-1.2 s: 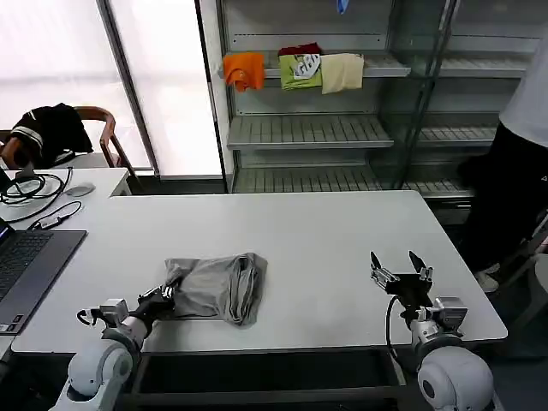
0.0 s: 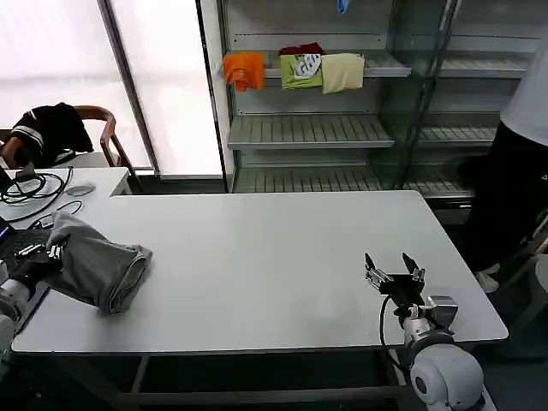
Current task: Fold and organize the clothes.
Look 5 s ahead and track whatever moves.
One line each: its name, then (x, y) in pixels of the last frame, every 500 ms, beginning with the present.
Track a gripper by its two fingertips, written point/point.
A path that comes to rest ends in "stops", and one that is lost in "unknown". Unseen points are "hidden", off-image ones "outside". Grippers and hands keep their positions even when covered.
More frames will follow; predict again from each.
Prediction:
gray polo shirt: (97, 266) (136, 268) (200, 268) (246, 272) (260, 275) (261, 275) (261, 275) (265, 274) (276, 272) (286, 270) (291, 269)
robot's left gripper: (61, 234)/(62, 234) (124, 240)/(125, 240) (230, 251)/(230, 251) (266, 245)/(294, 253) (265, 243)/(293, 250) (217, 238)/(247, 244) (190, 243)/(221, 249) (185, 258)/(217, 265) (192, 271)/(223, 278) stops
robot's right gripper: (369, 250)/(401, 250) (375, 257)/(407, 257) (377, 262)/(409, 262) (371, 261)/(401, 261) (347, 260)/(376, 261) (307, 258)/(333, 262) (293, 263)/(318, 268) (306, 270)/(306, 270) (313, 266)/(313, 266) (321, 252)/(341, 255) (330, 249)/(356, 252)

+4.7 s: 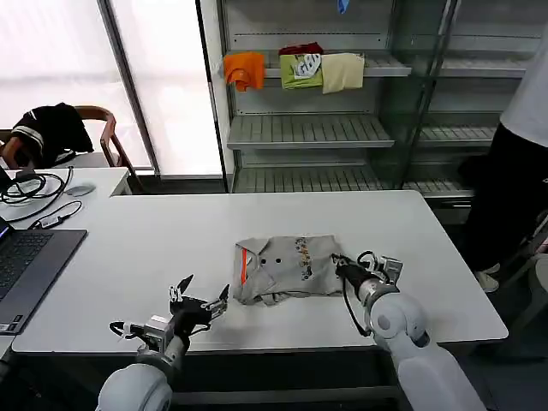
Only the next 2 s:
robot's left gripper: (195, 275)/(226, 283) (192, 268)/(224, 273) (190, 261)/(223, 263) (188, 260)/(221, 261) (185, 259)/(218, 260)
robot's right gripper: (325, 251)/(350, 255) (341, 244)/(367, 246) (372, 228)/(404, 227) (381, 231)/(415, 230) (381, 232)/(414, 231)

